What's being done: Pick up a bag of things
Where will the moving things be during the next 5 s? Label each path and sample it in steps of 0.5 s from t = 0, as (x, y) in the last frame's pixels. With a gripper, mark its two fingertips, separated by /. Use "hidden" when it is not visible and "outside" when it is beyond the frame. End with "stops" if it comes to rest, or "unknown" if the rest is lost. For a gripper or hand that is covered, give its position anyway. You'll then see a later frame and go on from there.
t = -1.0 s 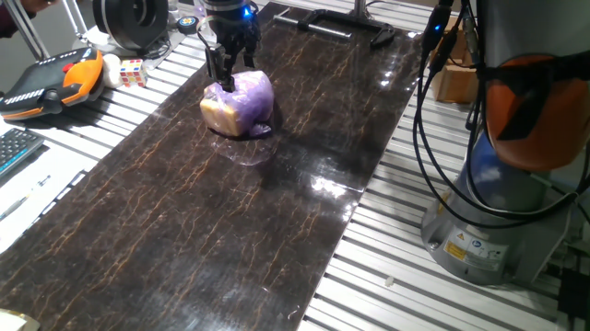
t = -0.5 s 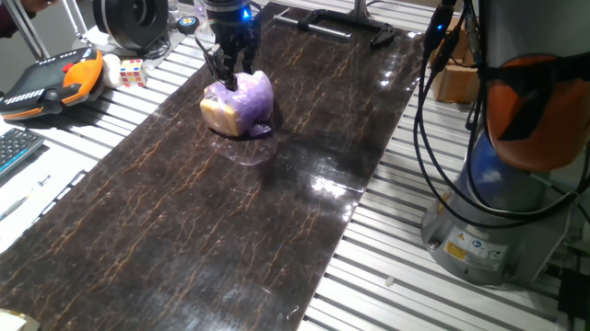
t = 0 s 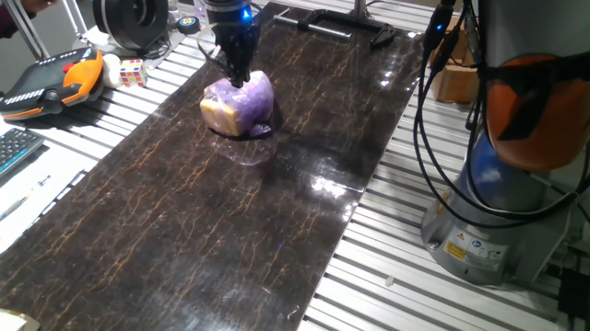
gripper: (238, 86)/(244, 81) (240, 85)/(240, 85) (235, 83)/(235, 83) (230, 82)/(230, 82) (226, 80)/(226, 80) (227, 79)/(227, 79) (227, 79)/(227, 79) (226, 80)/(226, 80) (215, 82)/(227, 73) (207, 85)/(228, 69) (209, 90)/(227, 75)

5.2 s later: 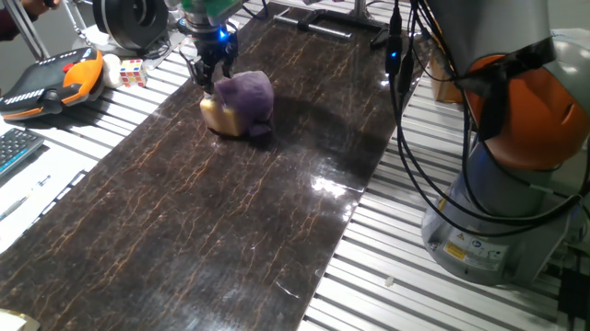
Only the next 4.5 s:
purple plastic bag of bread: (238, 106) (238, 106) (237, 106) (237, 105) (236, 105) (232, 103) (229, 96) (231, 92) (236, 92) (240, 93)
gripper: (209, 92)/(227, 77) (210, 94)/(227, 80) (213, 94)/(225, 84) (219, 90)/(220, 89) (221, 86)/(221, 86) (221, 78)/(221, 78) (216, 70)/(216, 70) (219, 64)/(219, 64) (222, 65)/(223, 65) (228, 65)/(228, 65)

